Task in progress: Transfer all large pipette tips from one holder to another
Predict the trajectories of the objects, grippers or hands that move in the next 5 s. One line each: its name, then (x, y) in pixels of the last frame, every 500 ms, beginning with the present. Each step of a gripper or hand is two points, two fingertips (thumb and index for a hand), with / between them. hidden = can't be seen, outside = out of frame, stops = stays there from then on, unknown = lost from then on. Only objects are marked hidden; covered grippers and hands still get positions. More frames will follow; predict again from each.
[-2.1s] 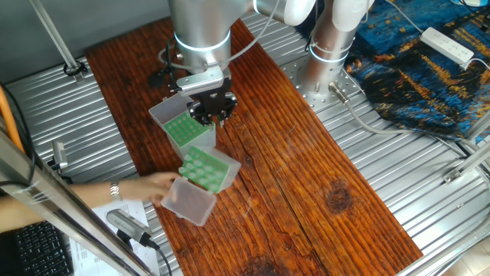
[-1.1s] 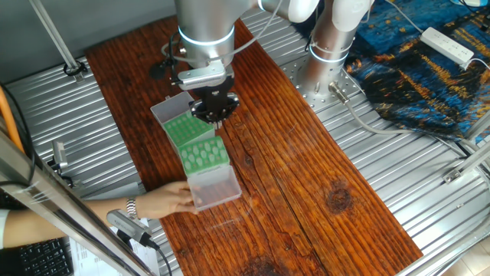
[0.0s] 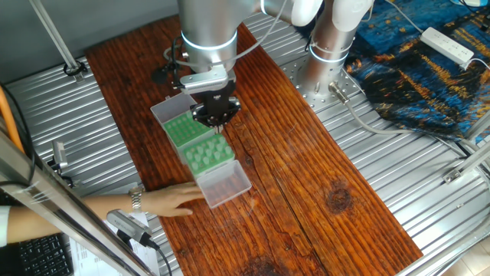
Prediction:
human hand: (193, 212)/(206, 196) (175, 222)/(193, 208) (139, 225)/(153, 214) outside outside outside outside outside outside outside outside
gripper: (217, 130)/(217, 130) (217, 132)/(217, 132) (218, 132)/(218, 132) (221, 135)/(214, 133) (217, 137)/(214, 135) (203, 145)/(203, 145) (198, 152)/(196, 150) (199, 154)/(193, 150) (195, 153)/(194, 152) (194, 157)/(189, 153) (193, 164)/(187, 160)

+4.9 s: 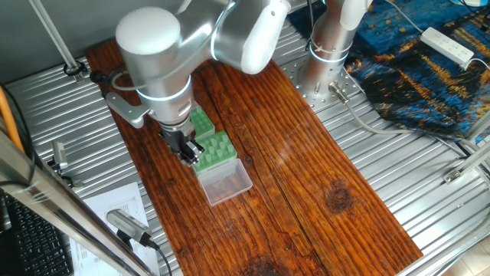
gripper: (190, 163)/(185, 159) (196, 164)/(191, 160) (195, 167)/(190, 163) (196, 169)/(191, 165) (196, 169)/(191, 165) (198, 168)/(193, 163) (198, 167)/(193, 164) (197, 166)/(194, 164) (197, 165)/(194, 163) (198, 163)/(195, 161) (196, 159)/(194, 158)

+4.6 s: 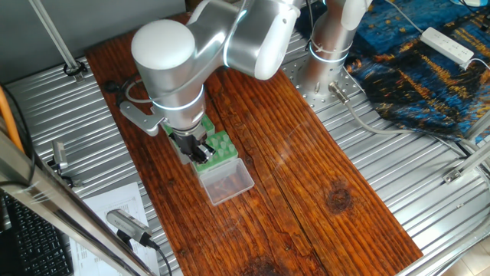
large clear pipette tip: (202, 169) (199, 167) (198, 167) (198, 166) (199, 164) (198, 160) (196, 157) (194, 152) (191, 148) (186, 141) (179, 134)
gripper: (198, 162)/(195, 160) (196, 158)/(193, 156) (194, 159)/(191, 157) (194, 157)/(192, 155) (194, 153)/(191, 151) (192, 150)/(190, 148) (189, 145)/(186, 144) (188, 143)/(185, 141) (184, 135)/(181, 134) (177, 130)/(174, 128) (172, 123)/(169, 121)

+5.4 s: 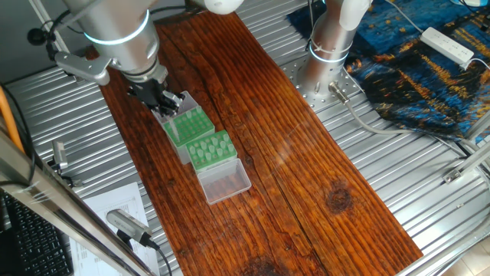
large clear pipette tip: (174, 128) (167, 114) (167, 111) (167, 107) (167, 104) (170, 104) (174, 104) (176, 106) stops
gripper: (167, 116)/(164, 114) (161, 102)/(158, 101) (162, 96)/(159, 95) (163, 90)/(160, 89) (162, 90)/(159, 89) (166, 89)/(163, 88) (168, 91)/(165, 90) (171, 92)/(168, 91) stops

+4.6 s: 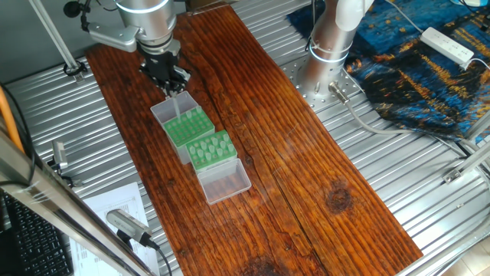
large clear pipette tip: (177, 108) (177, 109) (180, 121) (181, 129) (181, 129) (181, 129) (181, 129) (181, 129) hidden hidden hidden
gripper: (172, 94)/(169, 93) (173, 96)/(170, 95) (173, 96)/(170, 95) (174, 96)/(170, 95) (173, 96)/(170, 95) (173, 96)/(170, 95) (173, 96)/(170, 95) (178, 108)/(171, 106) (179, 133)/(176, 131) (185, 136)/(185, 136) (187, 145)/(187, 145)

